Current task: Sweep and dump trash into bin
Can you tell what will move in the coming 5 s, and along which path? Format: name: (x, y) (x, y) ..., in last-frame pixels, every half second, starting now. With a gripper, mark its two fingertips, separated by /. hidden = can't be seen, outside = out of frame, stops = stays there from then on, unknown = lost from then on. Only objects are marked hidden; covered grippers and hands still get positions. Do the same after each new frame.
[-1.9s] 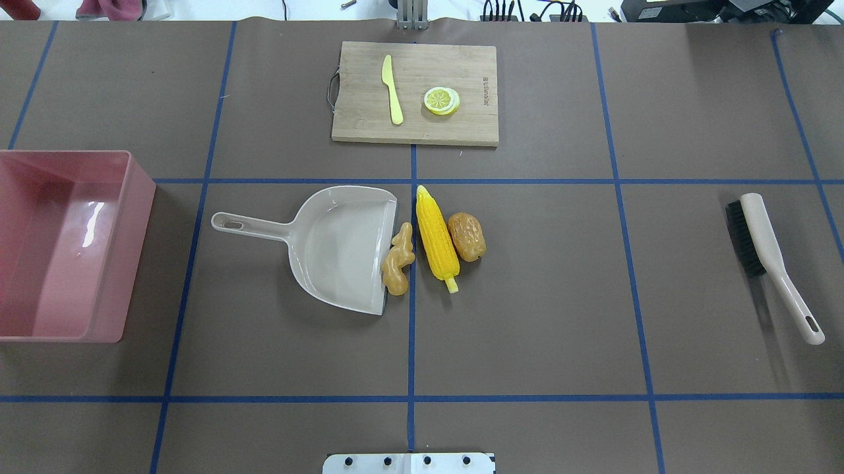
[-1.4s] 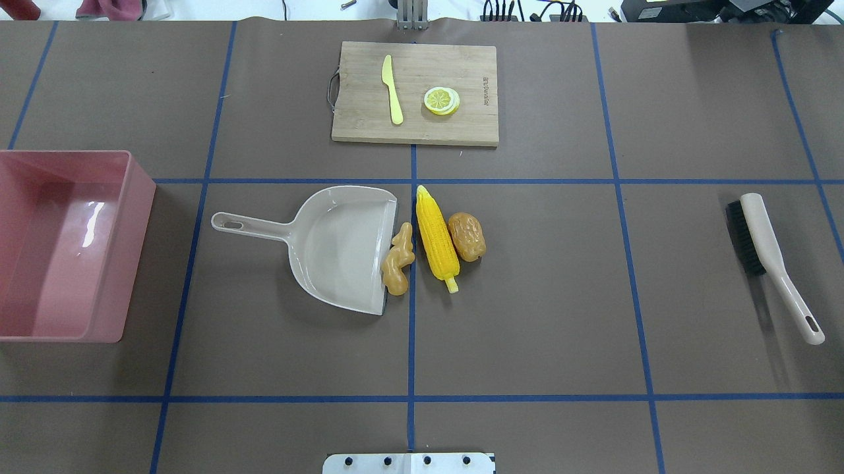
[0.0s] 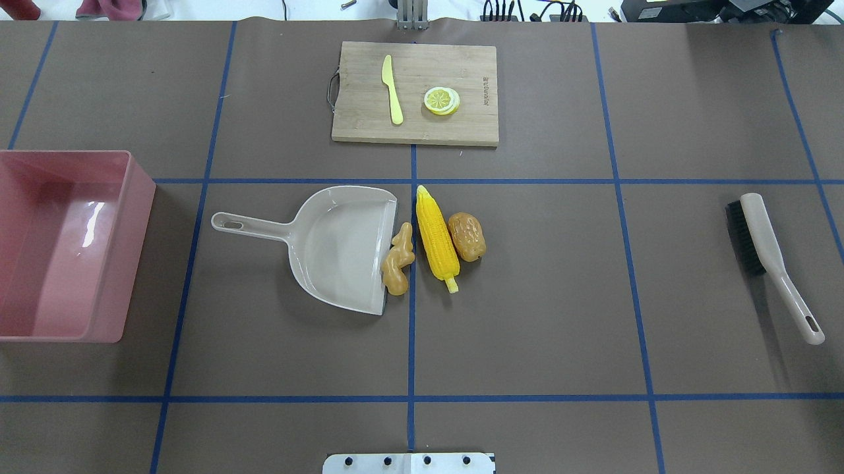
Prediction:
white brush with black bristles: (766, 255) (766, 255) (766, 255) (766, 255) (766, 255) (766, 255) (765, 254) (760, 232) (742, 197) (682, 190) (622, 212)
robot's left gripper: outside outside outside outside/(3, 201) (136, 172)/(139, 224) (212, 182)/(209, 234) (242, 202)/(235, 254) (244, 206)/(233, 256) (257, 199)/(247, 247) stops
robot's right gripper: outside outside outside (791, 289)/(842, 284) (782, 303)/(833, 297) (780, 308)/(829, 304) (791, 309)/(807, 308) (786, 296)/(801, 294) (761, 257)/(777, 256) (712, 249)/(729, 244) (629, 252)/(645, 246)

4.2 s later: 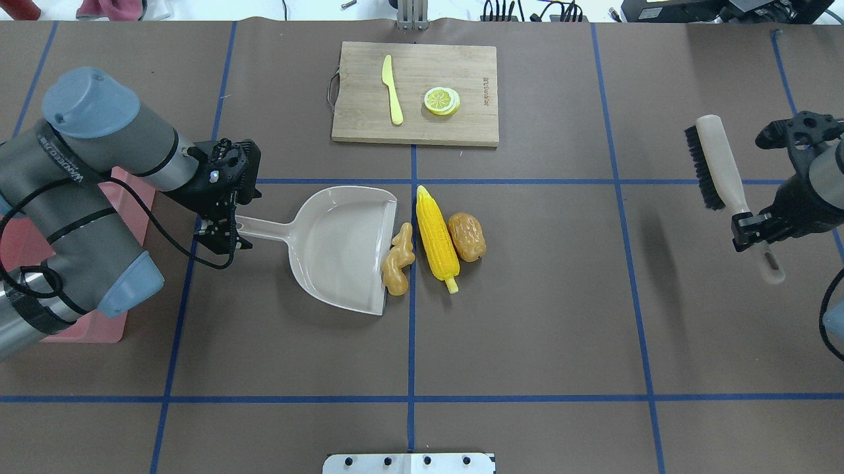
white dustpan: (334, 246) (334, 246) (334, 246) (334, 246) (334, 246) (334, 246) (332, 247) (330, 247) (326, 245) (321, 243) (315, 241)
white brush with black bristles: (725, 184) (660, 193) (603, 223) (547, 256) (518, 269) (471, 266) (431, 263) (403, 268) (383, 270) (371, 266) (359, 263)
yellow corn cob: (437, 237) (437, 237) (437, 237) (437, 237) (434, 238) (409, 242) (380, 247) (355, 252) (342, 252) (335, 249) (328, 246)
brown potato: (466, 236) (466, 236) (466, 236) (466, 236) (466, 236) hidden (397, 230) (378, 228) (360, 221) (353, 214) (347, 206)
tan ginger root: (398, 261) (398, 261) (398, 261) (398, 261) (396, 262) (377, 269) (358, 277) (342, 281) (331, 281) (324, 278) (317, 275)
robot's left gripper: (259, 199)/(250, 245) (260, 201)/(251, 244) (261, 204)/(253, 246) (262, 206)/(253, 247) (261, 204)/(251, 249) (261, 204)/(251, 249) (260, 205)/(251, 249) (258, 207)/(249, 250) (257, 208)/(248, 249) (260, 214)/(252, 250) (259, 226)/(254, 246)
robot's right gripper: (745, 247)/(762, 245) (685, 251)/(701, 246) (605, 259)/(620, 254) (558, 312)/(574, 309) (529, 327)/(544, 325) (473, 315)/(488, 314) (435, 315)/(450, 314) (403, 325)/(418, 325) (373, 330)/(388, 330) (352, 326)/(367, 327) (342, 322)/(358, 324)

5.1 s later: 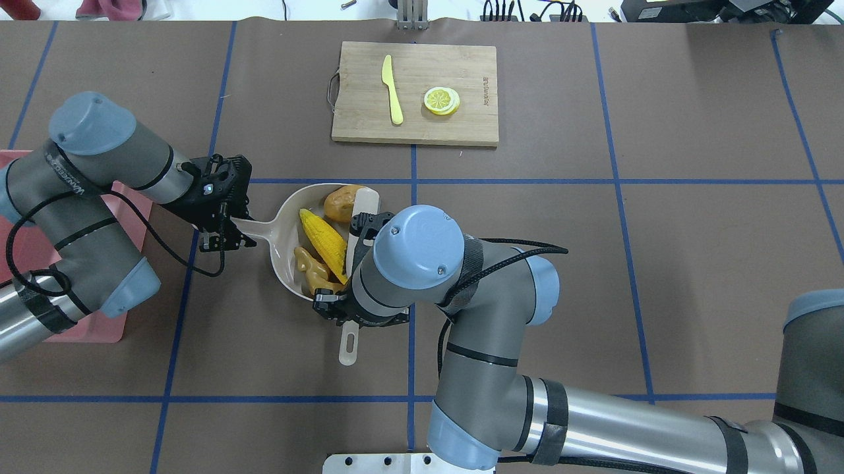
white dustpan: (314, 241) (311, 242) (312, 242) (310, 204) (308, 167) (223, 139) (66, 147) (10, 179) (0, 211) (0, 227) (0, 229)
white brush with black bristles: (356, 262) (372, 255) (432, 230) (538, 222) (644, 214) (704, 225) (702, 236) (681, 237) (675, 239) (670, 244) (669, 245)
yellow corn cob: (326, 245) (326, 248) (331, 250) (329, 213) (328, 177) (245, 149) (77, 159) (16, 187) (0, 222) (0, 235) (22, 199)
brown potato: (346, 204) (346, 207) (346, 205) (337, 165) (327, 125) (233, 94) (49, 107) hidden hidden hidden (21, 175)
tan ginger root: (315, 274) (312, 276) (317, 277) (317, 243) (318, 208) (236, 184) (66, 195) (9, 217) hidden hidden (17, 250)
robot's left gripper: (258, 229)/(255, 244) (255, 230)/(251, 246) (255, 228)/(252, 244) (264, 221)/(261, 237) (256, 185)/(257, 202) (160, 158)/(163, 176) outside outside outside outside outside
robot's right gripper: (342, 322)/(358, 324) (350, 321)/(366, 323) (415, 293)/(432, 296) (542, 249)/(559, 249) (671, 252)/(687, 251) (725, 285)/(740, 285) (720, 291)/(734, 290) (695, 294)/(708, 293) (678, 292)/(704, 290) (669, 286)/(716, 282) (690, 209)/(739, 210)

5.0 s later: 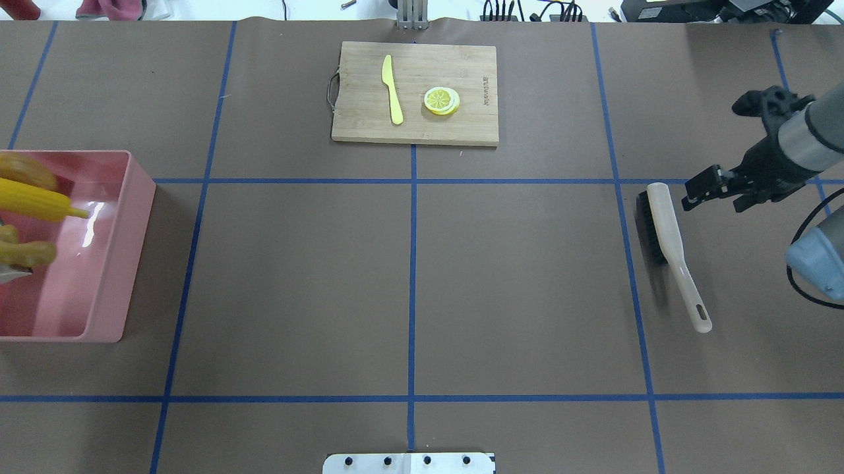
white dustpan: (0, 229) (0, 236) (3, 217) (74, 195) (217, 211) (327, 242) (353, 272) (352, 282) (349, 273) stops
yellow corn cob: (22, 199) (78, 188) (82, 187) (82, 187) (82, 187) hidden hidden (82, 187) (82, 187) hidden hidden
brown potato: (21, 175) (41, 214) (44, 220) hidden (44, 220) (44, 220) hidden hidden hidden hidden hidden
tan ginger root: (17, 250) (68, 253) (74, 253) hidden (74, 253) (74, 253) hidden hidden hidden hidden hidden
robot's left gripper: outside outside outside outside (144, 209)/(144, 230) (260, 233)/(259, 251) (290, 264)/(288, 282) (285, 268)/(282, 285) (287, 258)/(283, 275) (290, 253)/(286, 270) (289, 248)/(286, 268)
robot's right gripper: (691, 208)/(740, 208) (807, 130)/outside outside outside outside outside outside outside outside outside outside

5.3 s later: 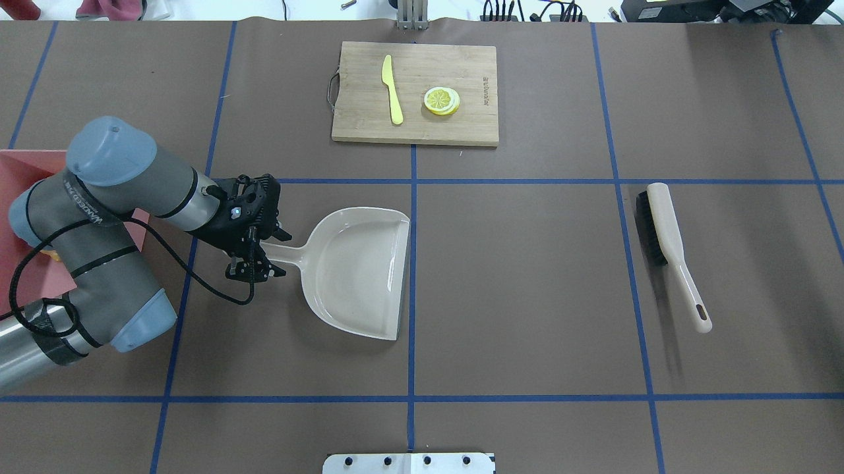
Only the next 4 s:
robot's left gripper: (289, 243)/(285, 270) (269, 198)/(262, 247) (170, 128)/(174, 175) outside/(1, 149) outside outside outside outside outside

